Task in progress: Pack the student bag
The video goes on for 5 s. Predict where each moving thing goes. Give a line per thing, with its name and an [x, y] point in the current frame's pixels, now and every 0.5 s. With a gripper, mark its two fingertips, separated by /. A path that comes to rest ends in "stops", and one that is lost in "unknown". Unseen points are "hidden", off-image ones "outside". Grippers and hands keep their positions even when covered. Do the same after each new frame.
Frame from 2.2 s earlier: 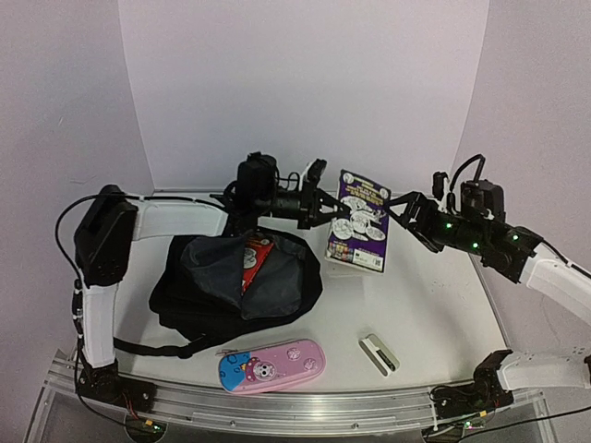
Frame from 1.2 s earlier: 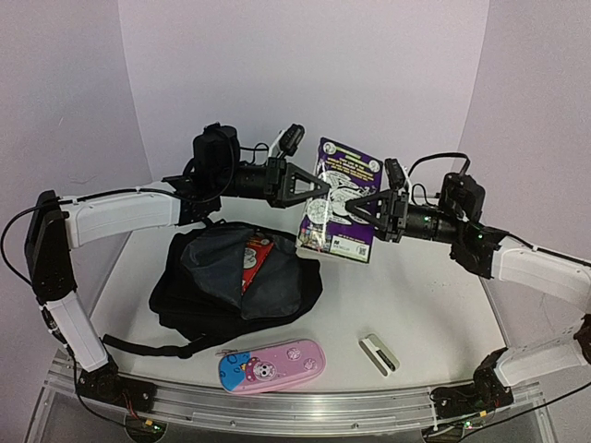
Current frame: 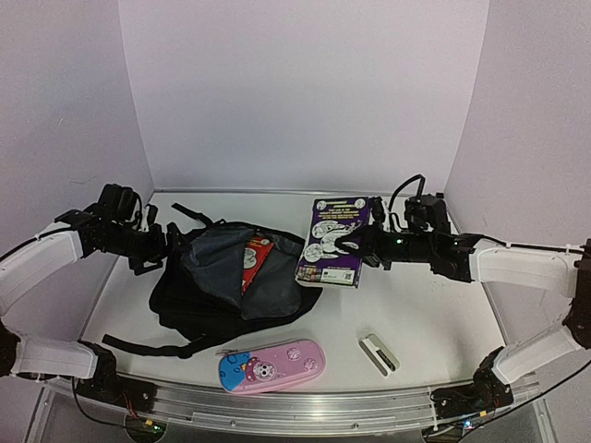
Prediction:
purple paperback book: [333, 242] [304, 244] [275, 246] [257, 260] [242, 263] [234, 265] [236, 266] [228, 264] [218, 262] hidden hidden
robot's left gripper: [163, 263]/[190, 247] [193, 252]/[193, 252] [199, 213]/[199, 213] [203, 209]/[203, 209] [208, 204]/[208, 204] [212, 203]/[212, 203] [210, 204]/[210, 204] [210, 204]/[210, 204] [210, 206]/[210, 206] [201, 213]/[201, 213] [198, 218]/[198, 218]
robot's right gripper: [334, 253]/[337, 256] [307, 261]/[311, 265] [275, 249]/[277, 253] [257, 277]/[260, 281] [242, 278]/[244, 282] [227, 271]/[237, 280] [246, 278]/[264, 286] [239, 270]/[248, 274] [218, 273]/[230, 277] [259, 249]/[284, 253] [317, 343]/[336, 345]

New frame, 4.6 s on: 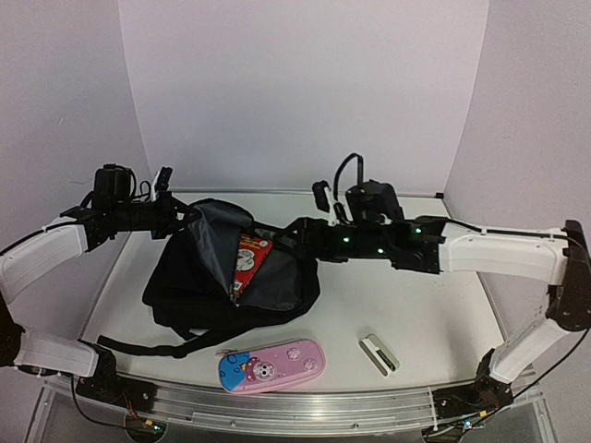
pink and blue pencil case: [272, 366] [272, 366] [272, 366] [263, 367] [269, 353] [294, 281] [287, 263] [267, 269] [232, 275] [199, 281] [196, 281]
robot's right gripper: [270, 255]/[294, 258] [318, 348]/[335, 349] [312, 362]/[327, 364] [301, 367]/[313, 369] [308, 359]/[313, 361] [344, 278]/[348, 281] [327, 271]/[333, 274] [305, 269]/[310, 272] [259, 286]/[265, 288] [222, 295]/[228, 298] [261, 234]/[288, 244]

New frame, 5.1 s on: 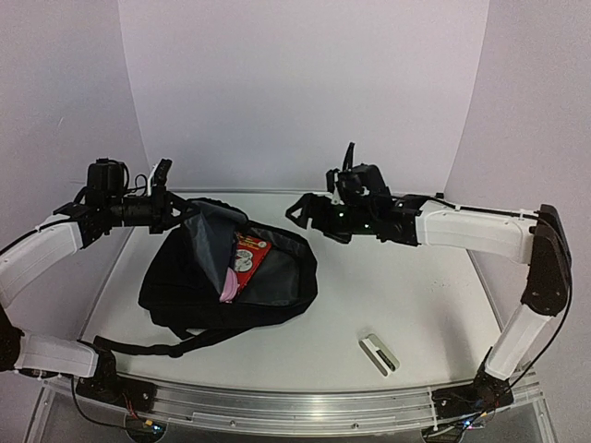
black backpack: [225, 273] [225, 273] [226, 275] [227, 280] [227, 281] stops
robot's left gripper: [199, 209]/[199, 209] [198, 209]/[198, 209] [231, 221]/[231, 221] [288, 276]/[289, 276] [276, 251]/[291, 262] [242, 215]/[258, 221] [218, 219]/[247, 219] [214, 230]/[243, 231] [219, 237]/[236, 239] [222, 240]/[236, 242] [223, 250]/[235, 251]
robot's right gripper: [280, 226]/[308, 237] [289, 257]/[309, 261] [297, 263]/[299, 264] [299, 274]/[302, 275] [318, 238]/[336, 244] [314, 220]/[335, 226] [292, 222]/[307, 225] [263, 230]/[274, 231] [255, 233]/[264, 234] [256, 236]/[260, 237] [267, 239]/[267, 239]

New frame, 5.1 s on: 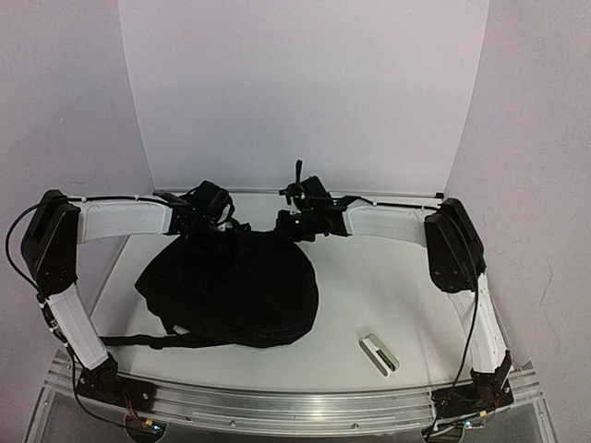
black backpack: [229, 285] [237, 287] [239, 288] [239, 288] [239, 288] [239, 289] [238, 291] [237, 293] [238, 291] [242, 286] [248, 281]
robot's left gripper: [224, 253]/[235, 254] [223, 252]/[234, 252] [240, 220]/[262, 221] [249, 239]/[271, 241] [249, 239]/[271, 241] [244, 242]/[266, 244] [243, 245]/[264, 246] [245, 247]/[266, 247] [245, 245]/[266, 244] [246, 233]/[267, 232] [260, 218]/[281, 219]
robot's right gripper: [272, 238]/[272, 238] [297, 252]/[297, 252] [300, 249]/[310, 253] [296, 254]/[302, 256] [297, 257]/[297, 257] [304, 261]/[304, 261] [309, 280]/[309, 280] [307, 311]/[307, 311] [292, 325]/[292, 325] [304, 289]/[304, 289] [324, 249]/[324, 249]

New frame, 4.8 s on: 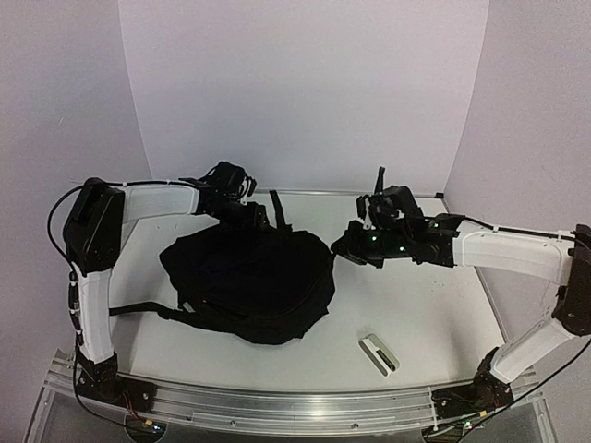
robot's left gripper: [248, 225]/[269, 225] [288, 236]/[311, 241] [307, 268]/[332, 274] [300, 267]/[311, 270] [302, 270]/[313, 272] [315, 270]/[318, 271] [313, 272]/[314, 272] [311, 270]/[312, 271] [317, 271]/[318, 271] stops
robot's right gripper: [326, 259]/[326, 259] [322, 250]/[322, 250] [325, 248]/[325, 248] [333, 248]/[333, 248] [337, 247]/[343, 250] [332, 271]/[344, 276] [334, 291]/[336, 292] [335, 291]/[342, 293] [321, 275]/[328, 277] [323, 278]/[329, 279] [327, 273]/[332, 274]

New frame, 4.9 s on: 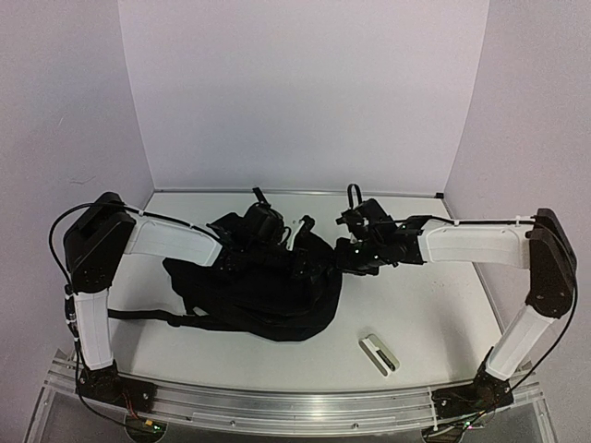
robot's left gripper: [319, 271]/[319, 271] [319, 271]/[319, 271] [319, 272]/[319, 272] [319, 272]/[319, 272] [319, 272]/[319, 272] [313, 270]/[323, 271] [323, 243]/[338, 242] [326, 256]/[339, 254] [327, 262]/[338, 260] [325, 259]/[340, 259] [318, 280]/[336, 280]
robot's right gripper: [327, 272]/[333, 273] [327, 269]/[333, 270] [325, 269]/[330, 269] [326, 275]/[331, 276] [327, 279]/[332, 280] [329, 280]/[329, 280] [333, 294]/[333, 294] [327, 302]/[327, 302] [307, 331]/[307, 331] [302, 331]/[302, 331] [311, 322]/[311, 322]

